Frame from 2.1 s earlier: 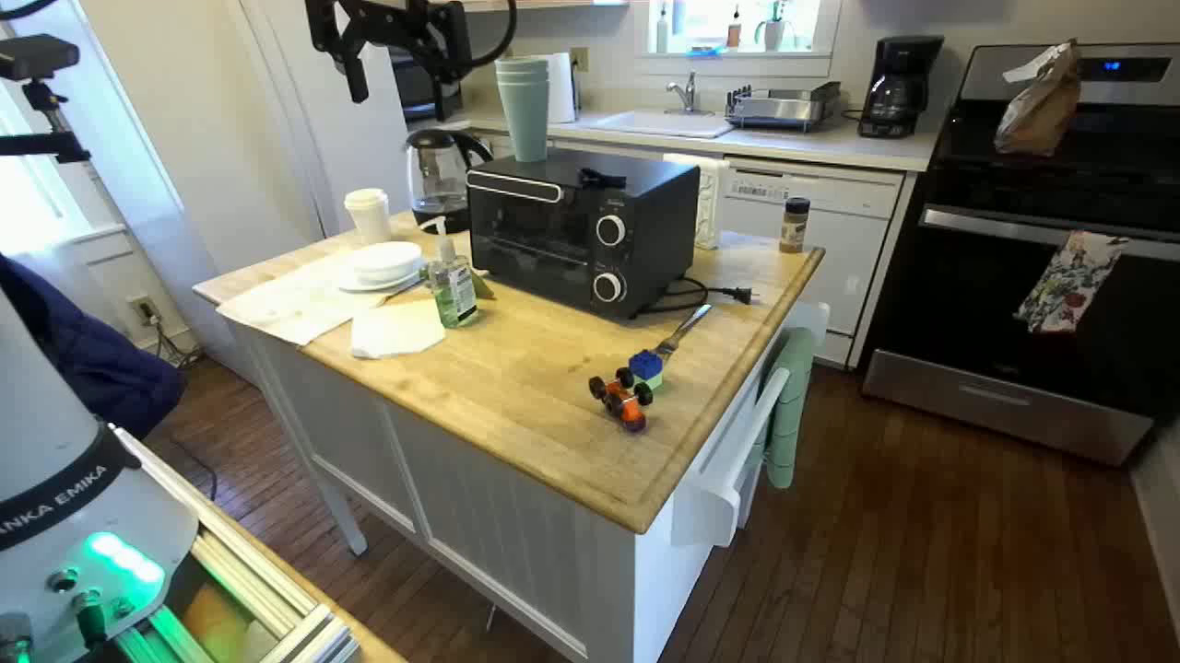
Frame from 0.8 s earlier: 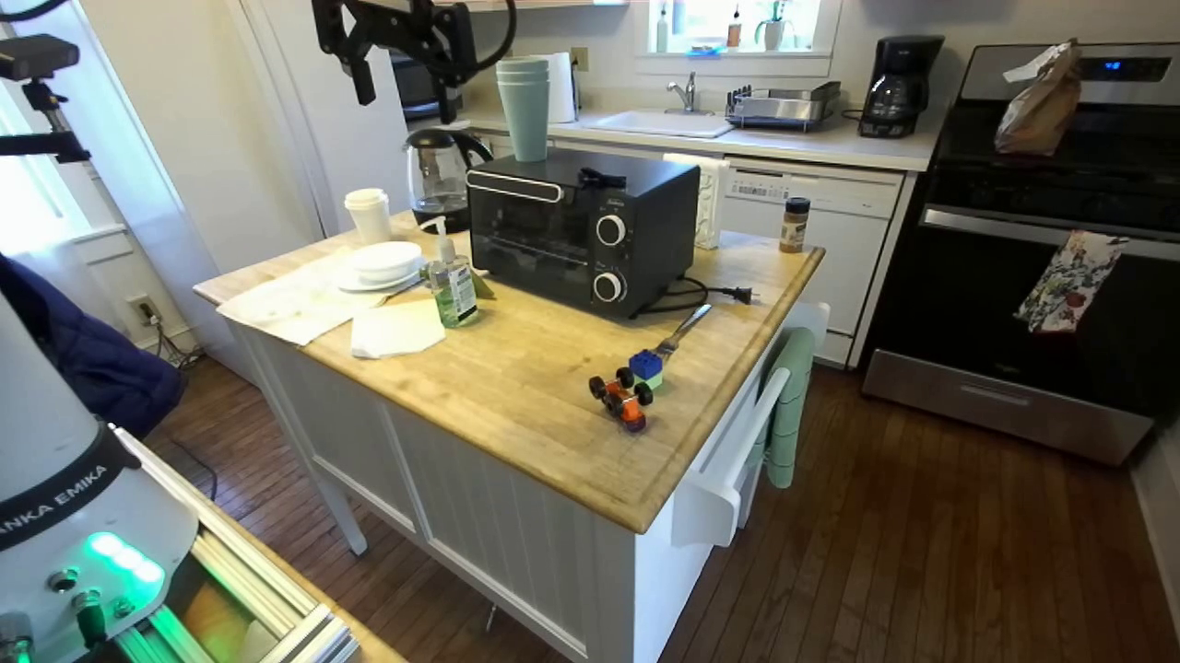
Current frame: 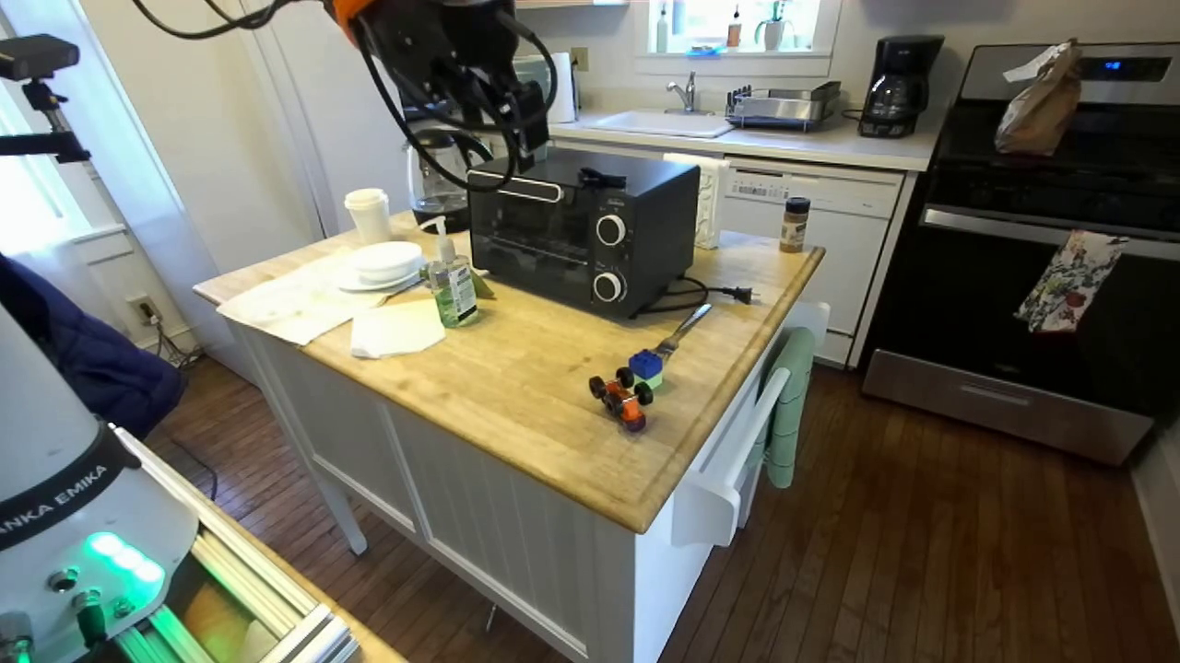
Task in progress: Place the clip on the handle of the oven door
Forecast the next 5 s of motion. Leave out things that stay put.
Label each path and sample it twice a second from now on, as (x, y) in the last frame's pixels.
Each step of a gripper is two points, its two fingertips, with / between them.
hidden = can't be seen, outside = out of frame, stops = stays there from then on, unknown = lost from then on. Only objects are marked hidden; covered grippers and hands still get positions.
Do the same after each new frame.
gripper: (523, 167)/(476, 130) (538, 202)/(514, 152) (553, 200)/(540, 143) (555, 201)/(546, 142) (539, 195)/(551, 130) (544, 210)/(562, 146) (545, 210)/(563, 145) (544, 219)/(563, 156) (556, 218)/(575, 156) (569, 209)/(591, 149) (563, 211)/(585, 153)

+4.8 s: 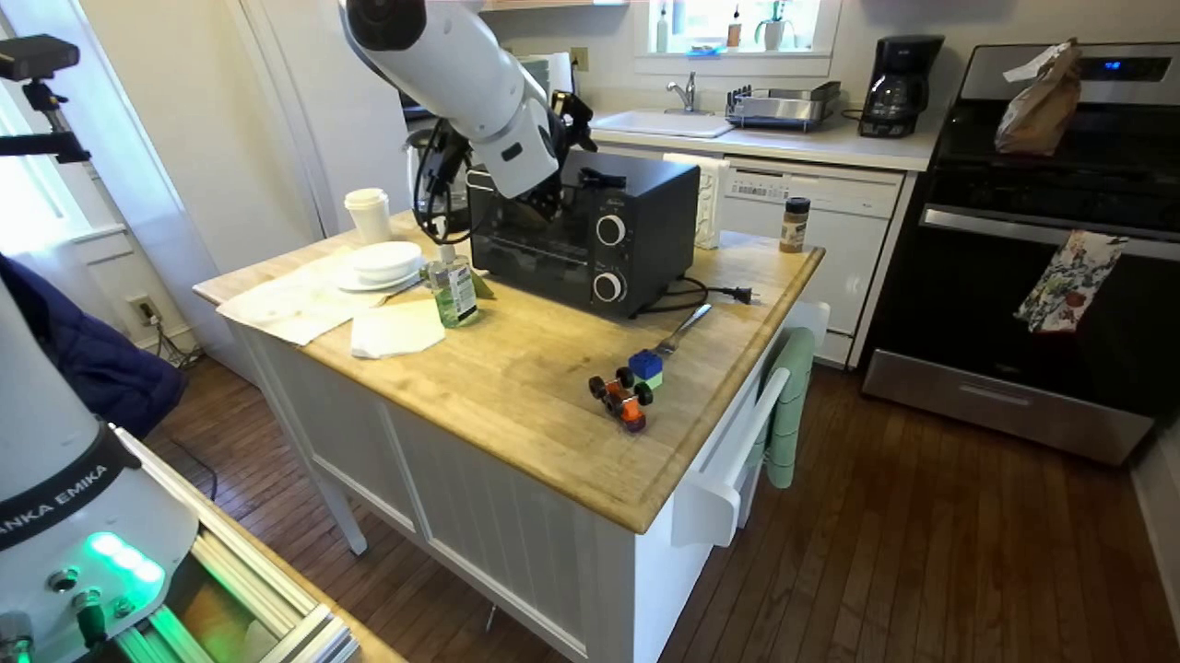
gripper: (566, 211)/(589, 153) (563, 207)/(582, 155) (566, 203)/(583, 153) (572, 203)/(587, 158) (574, 200)/(587, 162) (575, 199)/(587, 164) (576, 200)/(587, 167) (577, 197)/(587, 169) (580, 196)/(589, 171) (585, 186)/(592, 167) (591, 171)/(594, 163)

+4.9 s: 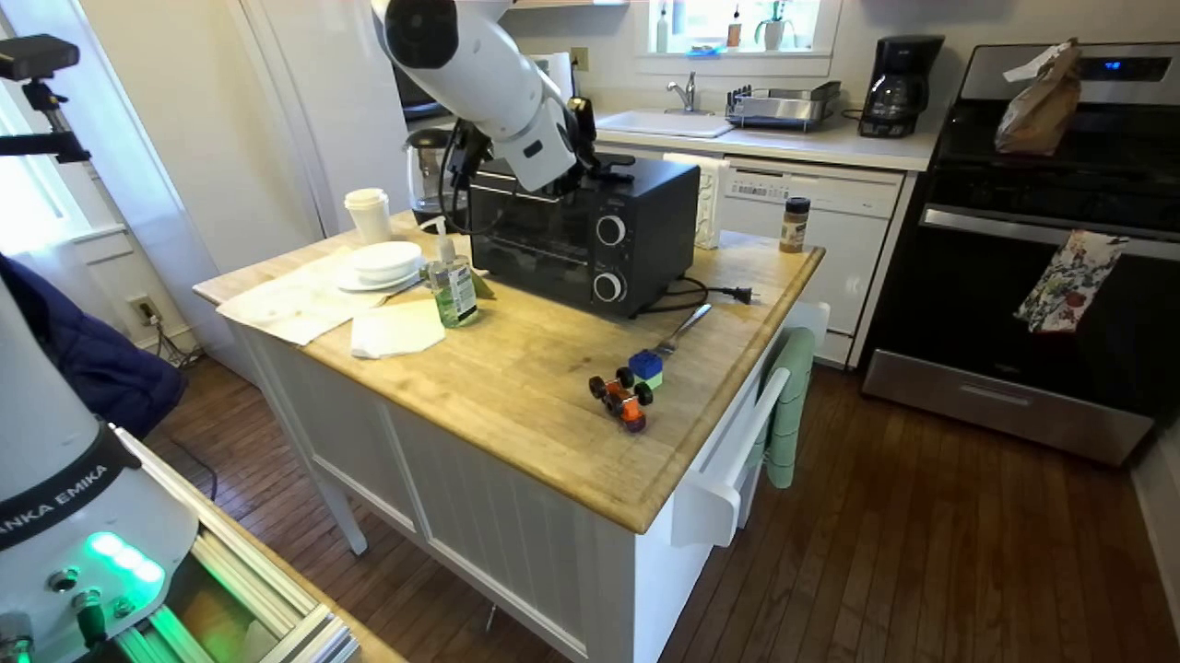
black clip: (610, 168) (612, 159) (614, 150) (599, 147) (578, 153) (555, 172) (550, 165) (549, 166) (548, 169) (544, 173) (540, 177)
gripper: (589, 178)/(593, 166) (593, 166)/(595, 160) (592, 153)/(595, 146) (581, 140)/(583, 133) (556, 147)/(558, 140) (533, 169)/(536, 163) (529, 158)/(532, 152) (530, 144)/(533, 138) (528, 155)/(530, 149) (526, 160)/(529, 154) (520, 165)/(523, 159)

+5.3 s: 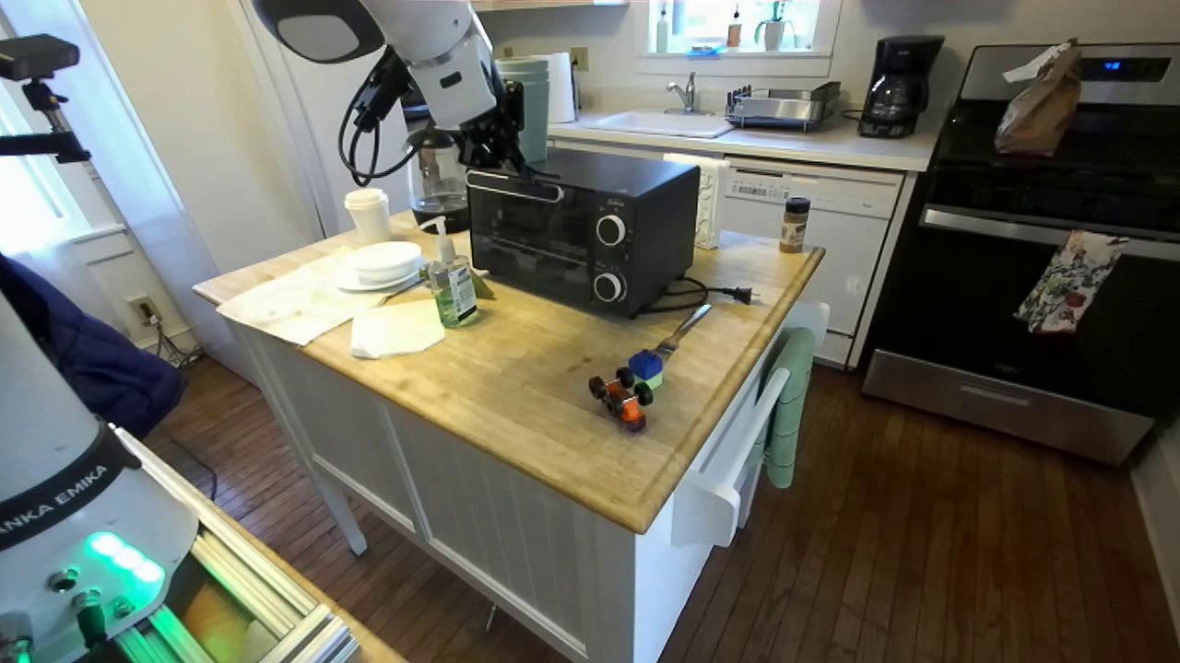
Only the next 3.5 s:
gripper: (515, 168)/(518, 162) (516, 176)/(520, 170) (518, 177)/(521, 172) (521, 176)/(524, 171) (521, 174)/(525, 170) (515, 185)/(533, 160) (513, 183)/(539, 137) (521, 180)/(526, 133)

